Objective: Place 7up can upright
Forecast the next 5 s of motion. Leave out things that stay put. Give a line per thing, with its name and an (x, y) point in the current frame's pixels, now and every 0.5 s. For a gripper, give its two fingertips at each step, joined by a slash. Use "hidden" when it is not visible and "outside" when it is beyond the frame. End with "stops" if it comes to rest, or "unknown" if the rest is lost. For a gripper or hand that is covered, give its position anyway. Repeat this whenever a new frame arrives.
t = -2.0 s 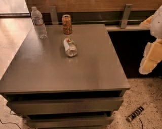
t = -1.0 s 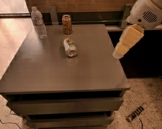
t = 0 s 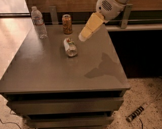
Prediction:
robot gripper with yellow fingers: (82, 40)/(103, 23) (79, 38)/(103, 23) (75, 34)/(103, 22) (69, 31)/(101, 22) (63, 31)/(97, 25) (59, 33)/(92, 27) (57, 35)/(90, 29) (56, 35)/(88, 30) (55, 37)/(87, 32) (55, 40)/(87, 35) (54, 43)/(87, 38)

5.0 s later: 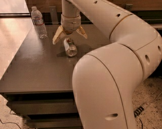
silver 7up can: (70, 47) (70, 47) (70, 47) (70, 47) (70, 47) (71, 47) (71, 46) (71, 46) (74, 43) (80, 37) (85, 33)
robot gripper with yellow fingers: (54, 43)/(87, 38) (57, 46)/(89, 41) (58, 46)/(89, 41) (58, 46)/(86, 42) (59, 48)/(82, 44) (63, 48)/(78, 44) (64, 48)/(76, 45) (64, 48)/(76, 45) (67, 44)/(79, 40) (71, 38)/(84, 34) (76, 34)/(88, 28)

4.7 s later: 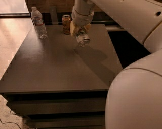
silver 7up can: (82, 36) (85, 31) (85, 24) (82, 20) (80, 19) (79, 19) (75, 20) (71, 21) (68, 24) (64, 27) (62, 31)
robot gripper with yellow fingers: (73, 36)/(86, 32) (76, 31)/(87, 25) (76, 24)/(84, 19) (73, 20)/(79, 15) (71, 20)/(77, 14) (70, 20)/(76, 14) (67, 20)/(71, 14) (63, 22)/(67, 15) (60, 25)/(64, 18) (56, 28)/(60, 20) (55, 31)/(58, 24)

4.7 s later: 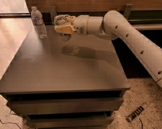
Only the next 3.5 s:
silver 7up can: (63, 28) (62, 32) (60, 37) (64, 39) (67, 41) (66, 41) stops
robot gripper with yellow fingers: (55, 29)/(59, 21) (54, 33)/(58, 25) (54, 37)/(57, 29) (58, 39)/(61, 32) (60, 41)/(64, 34) (59, 41)/(63, 33) (58, 41)/(63, 33) (57, 41)/(62, 33)

